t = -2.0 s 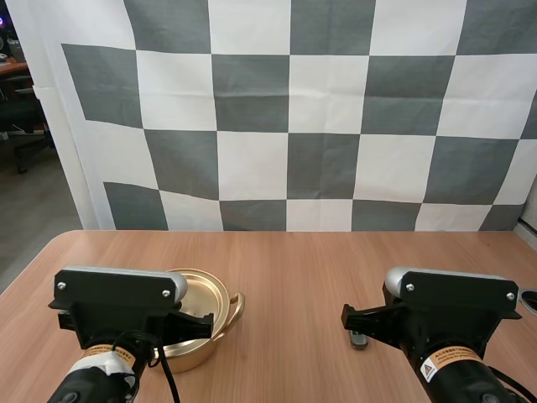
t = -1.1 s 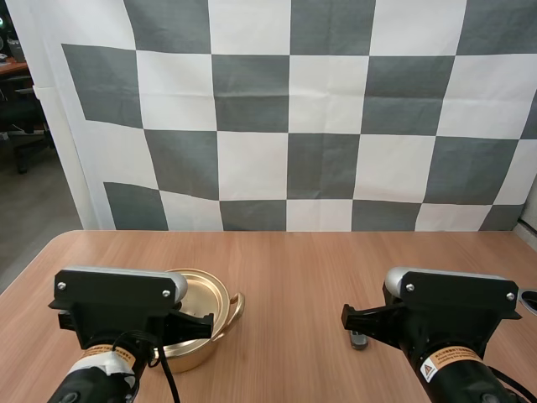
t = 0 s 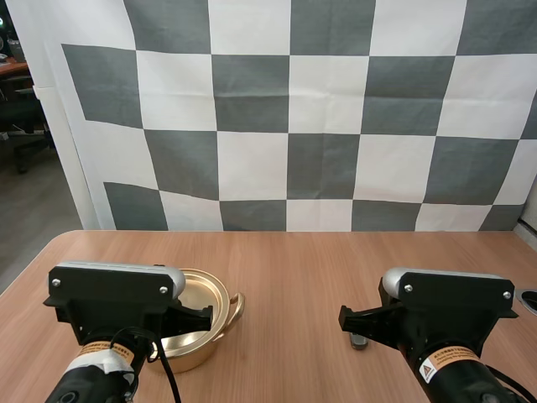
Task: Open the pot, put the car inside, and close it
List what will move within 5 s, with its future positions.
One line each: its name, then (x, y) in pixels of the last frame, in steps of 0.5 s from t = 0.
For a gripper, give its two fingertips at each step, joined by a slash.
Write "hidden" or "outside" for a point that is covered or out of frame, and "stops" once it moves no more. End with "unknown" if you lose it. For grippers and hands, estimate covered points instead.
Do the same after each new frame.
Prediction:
robot's left gripper: (161, 275)/(161, 275) (161, 274)/(161, 274) (152, 234)/(152, 234) (115, 130)/(115, 130) (147, 131)/(147, 131) (154, 251)/(154, 251) (157, 297)/(157, 297) (145, 294)/(188, 306) (144, 271)/(192, 286) (154, 291)/(200, 299) (146, 287)/(192, 294)
robot's right gripper: (388, 286)/(388, 286) (383, 286)/(384, 286) (392, 240)/(392, 240) (394, 243)/(394, 243) (397, 253)/(397, 253) stops

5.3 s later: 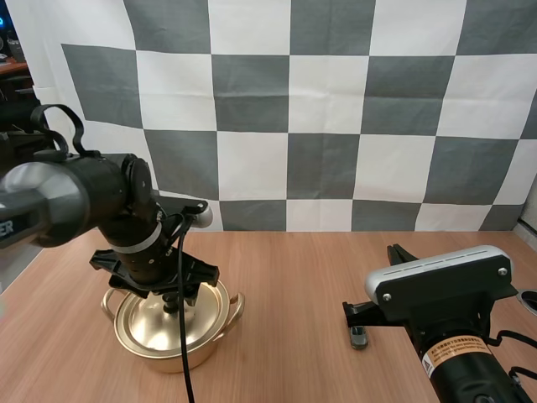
gold pot lid with black knob: (172, 312) (172, 312) (173, 312) (171, 277) (159, 182) (156, 117) (167, 115) (170, 113) (160, 112) (155, 112) (155, 112)
robot's left gripper: (148, 292)/(194, 300) (152, 297)/(195, 304) (164, 299)/(181, 302) (163, 268)/(180, 270) (146, 133)/(168, 135) (133, 106)/(158, 108) (153, 105)/(177, 106) (151, 104)/(175, 106) (144, 100)/(168, 102) (136, 100)/(161, 103) (136, 100)/(161, 103)
robot's right gripper: (396, 252)/(397, 252) (396, 252)/(397, 252) (396, 252)/(396, 252) (396, 252)/(396, 251) (406, 241)/(406, 241) (432, 230)/(432, 230) (470, 271)/(490, 262) (422, 211)/(466, 197) (390, 220)/(449, 218) (348, 240)/(407, 236) (362, 304)/(413, 288)

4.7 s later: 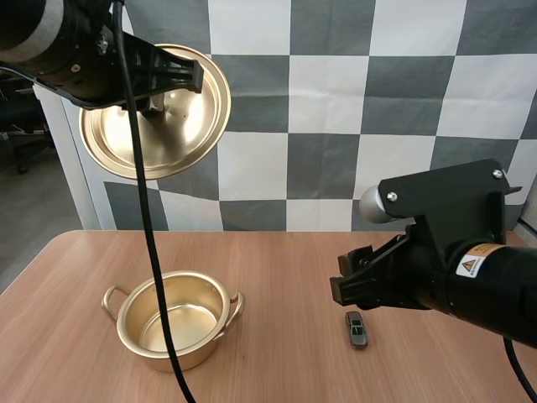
gold pot lid with black knob: (155, 112) (155, 112) (155, 112) (154, 109) (150, 105) (149, 104) (149, 103) (149, 103) (141, 100) (101, 82) (65, 67)
gray toy car: (357, 330) (357, 330) (357, 330) (357, 330) (357, 330) (357, 330) (358, 330) (360, 327) (355, 311) (325, 263) (276, 238)
robot's left gripper: (136, 100)/(161, 103) (136, 100)/(161, 103) (136, 100)/(161, 103) (136, 100)/(161, 103) (129, 92)/(155, 96) (128, 91)/(155, 95) (128, 91)/(155, 95) (128, 91)/(155, 95) (127, 90)/(153, 94) (77, 68)/(109, 76) (17, 39)/(60, 49)
robot's right gripper: (343, 266)/(398, 253) (356, 313)/(404, 299) (336, 319)/(380, 308) (333, 325)/(374, 315) (337, 327)/(376, 316) (337, 336)/(375, 325) (341, 344)/(378, 330) (352, 334)/(370, 328) (348, 315)/(365, 309) (318, 268)/(336, 263) (268, 243)/(284, 237)

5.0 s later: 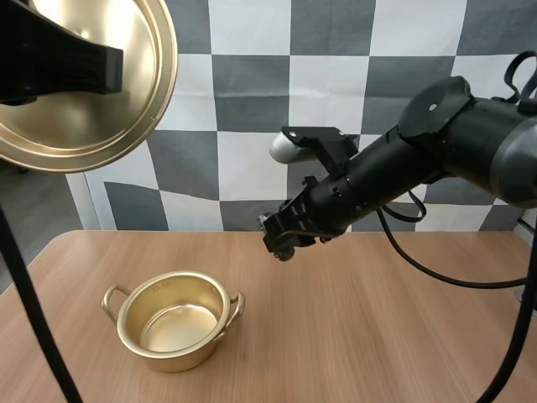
gold pot lid with black knob: (65, 67) (47, 64) (46, 64) (44, 64) (43, 64) (43, 64) (43, 64) (43, 64) (43, 64) (42, 64) (38, 66)
gray toy car: (276, 238) (224, 270) (210, 286) (196, 302) (182, 317) (176, 323) (169, 328) (165, 330) (160, 331) (155, 336) (157, 330)
gold two-handled pot: (173, 321) (173, 321) (173, 321) (173, 321) (173, 321) (168, 324) (162, 328) (160, 329) (160, 329) (161, 328) (164, 323)
robot's left gripper: (17, 39)/(60, 49) (0, 38)/(45, 49) outside/(44, 49) outside/(43, 49) outside/(40, 49) stops
robot's right gripper: (268, 243)/(284, 237) (219, 278)/(234, 270) (195, 295)/(208, 287) (182, 301)/(195, 294) (178, 324)/(190, 318) (159, 346)/(171, 337) (162, 337)/(175, 328) (166, 330)/(177, 320) (153, 313)/(170, 300) (151, 317)/(177, 298) (165, 269)/(190, 246)

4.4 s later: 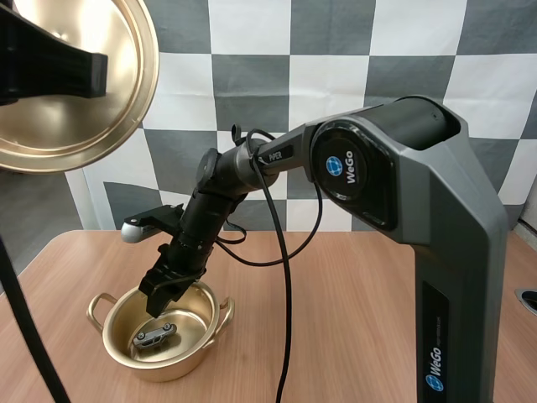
gold pot lid with black knob: (43, 64) (39, 66) (35, 68) (59, 111) (103, 182) (146, 253) (160, 278) (166, 294) (168, 301) (167, 304) (161, 307)
gray toy car: (154, 337) (157, 331) (159, 325) (160, 323) (160, 323) (160, 323) (160, 323) hidden hidden hidden hidden
gold two-handled pot: (160, 329) (164, 324) (167, 319) stops
robot's left gripper: outside/(39, 49) outside/(39, 49) outside/(39, 49) (47, 134)/(81, 143) (124, 222)/(146, 227) (144, 244)/(163, 249) (150, 264)/(168, 269) (158, 279)/(175, 283) (160, 285)/(177, 288) (159, 286)/(176, 289) (152, 289)/(172, 293)
robot's right gripper: (152, 313)/(172, 298) (160, 300)/(184, 276) (224, 152)/(253, 136) (295, 111)/(328, 110) (319, 78)/(362, 78) (321, 43)/(379, 34) (328, 46)/(386, 34) stops

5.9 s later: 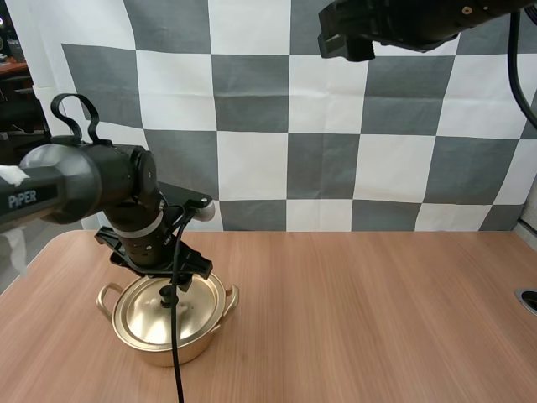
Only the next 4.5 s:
robot's left gripper: (147, 271)/(187, 285) (142, 206)/(184, 221) (124, 178)/(168, 195) (98, 97)/(152, 117) (87, 29)/(118, 40) (102, 57)/(103, 57) (109, 139)/(109, 139) (139, 230)/(139, 230) (156, 283)/(156, 283) (156, 287)/(156, 287)
robot's right gripper: (326, 44)/(384, 33) (334, 50)/(392, 37) (346, 59)/(404, 42) (413, 41)/(483, 27) (423, 42)/(496, 32) (408, 55)/(409, 55) (487, 34)/(487, 34) (453, 129)/(453, 129) (422, 150)/(422, 150) (408, 193)/(408, 193)

